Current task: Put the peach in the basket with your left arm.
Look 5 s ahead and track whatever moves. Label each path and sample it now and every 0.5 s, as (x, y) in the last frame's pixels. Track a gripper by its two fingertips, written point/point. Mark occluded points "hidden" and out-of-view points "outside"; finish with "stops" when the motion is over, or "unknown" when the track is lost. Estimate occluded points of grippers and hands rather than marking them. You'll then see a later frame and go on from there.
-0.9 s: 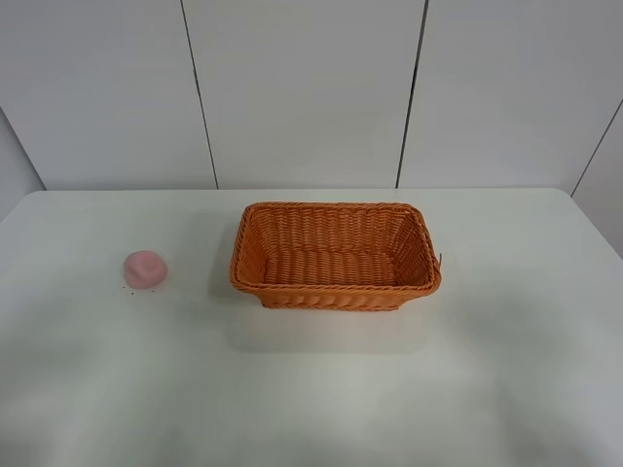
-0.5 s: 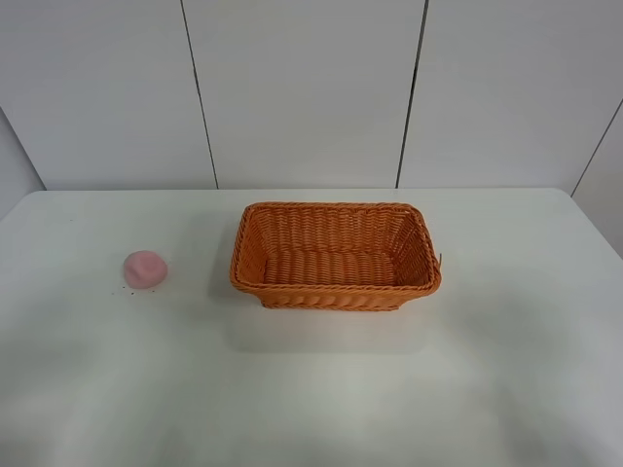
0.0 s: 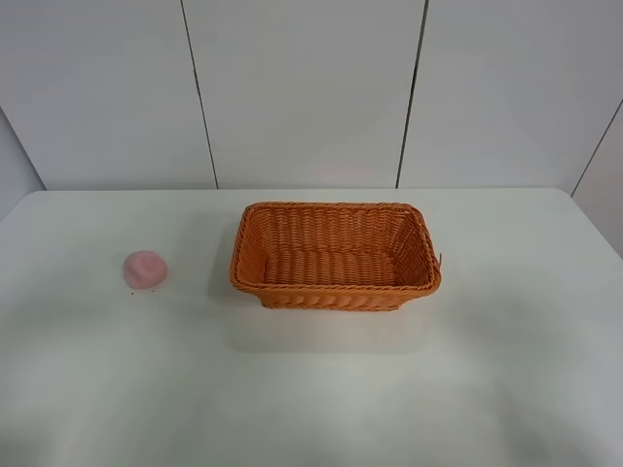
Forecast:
pink peach: (145, 270) (145, 270) (145, 270) (141, 255) (134, 232) (127, 209) (185, 207) (294, 221) (345, 252) (334, 271) (332, 269)
black gripper: outside outside (113, 244)/(159, 244) (113, 235)/(153, 236) (114, 219)/(144, 222) (115, 203)/(135, 208) (178, 203)/(191, 210) (289, 216)/(298, 225) (339, 243)/(351, 256) (318, 245)/(360, 266) (296, 204)/(343, 223)

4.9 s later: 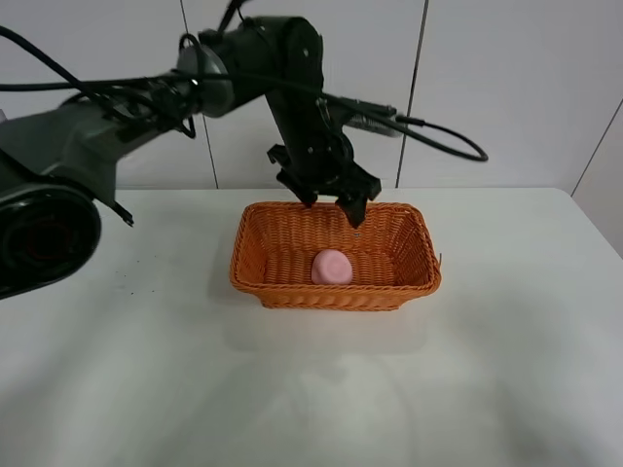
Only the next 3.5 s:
black gripper: (309, 207)/(355, 228) (232, 186)/(278, 198) (145, 189)/(191, 193) (93, 194)/(145, 196) (27, 266)/(79, 268) outside outside outside

